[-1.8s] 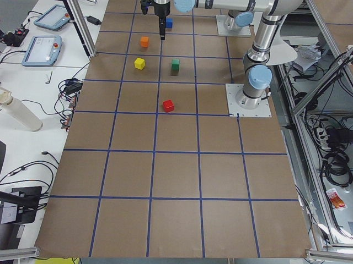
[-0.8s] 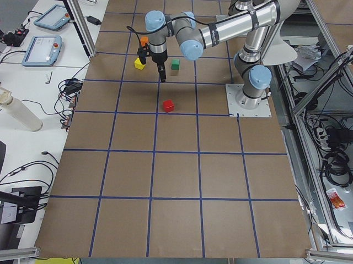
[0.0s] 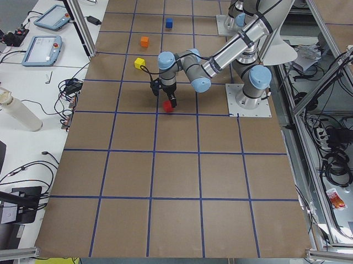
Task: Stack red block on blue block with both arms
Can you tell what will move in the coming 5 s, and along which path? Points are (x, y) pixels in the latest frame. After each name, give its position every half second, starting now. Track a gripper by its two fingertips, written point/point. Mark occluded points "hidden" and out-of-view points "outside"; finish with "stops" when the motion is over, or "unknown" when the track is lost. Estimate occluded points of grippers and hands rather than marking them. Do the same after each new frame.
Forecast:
red block: (168, 106) (165, 103) (163, 101) (160, 78) (158, 51) (161, 47) (165, 46) (167, 47) stops
robot's left gripper: (173, 108)/(169, 97) (172, 110)/(168, 100) (167, 107)/(165, 101) (152, 73)/(152, 66) (158, 53)/(159, 47) (163, 49)/(164, 44) (168, 50)/(168, 45) (168, 50)/(170, 42) (160, 53)/(161, 43) (156, 55)/(156, 45) (159, 56)/(159, 44)
robot's right gripper: outside outside outside outside outside outside outside outside outside (164, 8)/(166, 0) (168, 29)/(169, 21)

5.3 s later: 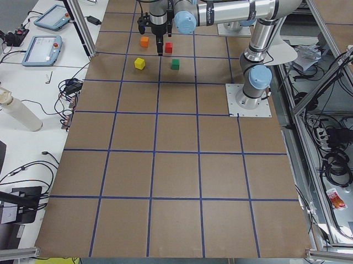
red block: (169, 48) (169, 48) (169, 47) (170, 45) (169, 35) (169, 22) (169, 20) (170, 18) stops
robot's right gripper: (170, 41)/(170, 34) (172, 51)/(171, 43) (168, 54)/(168, 47) (169, 49)/(168, 45) (166, 30)/(166, 26) (168, 22)/(168, 18) stops

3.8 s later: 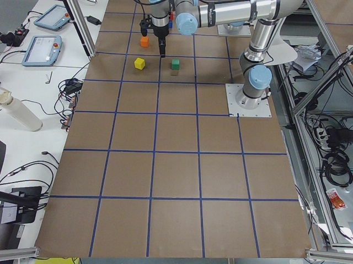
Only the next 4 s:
robot's right gripper: (169, 21)/(168, 17) (169, 21)/(169, 17) (169, 22)/(169, 18) (169, 22)/(169, 17) (167, 19)/(167, 12) (161, 3)/outside outside stops

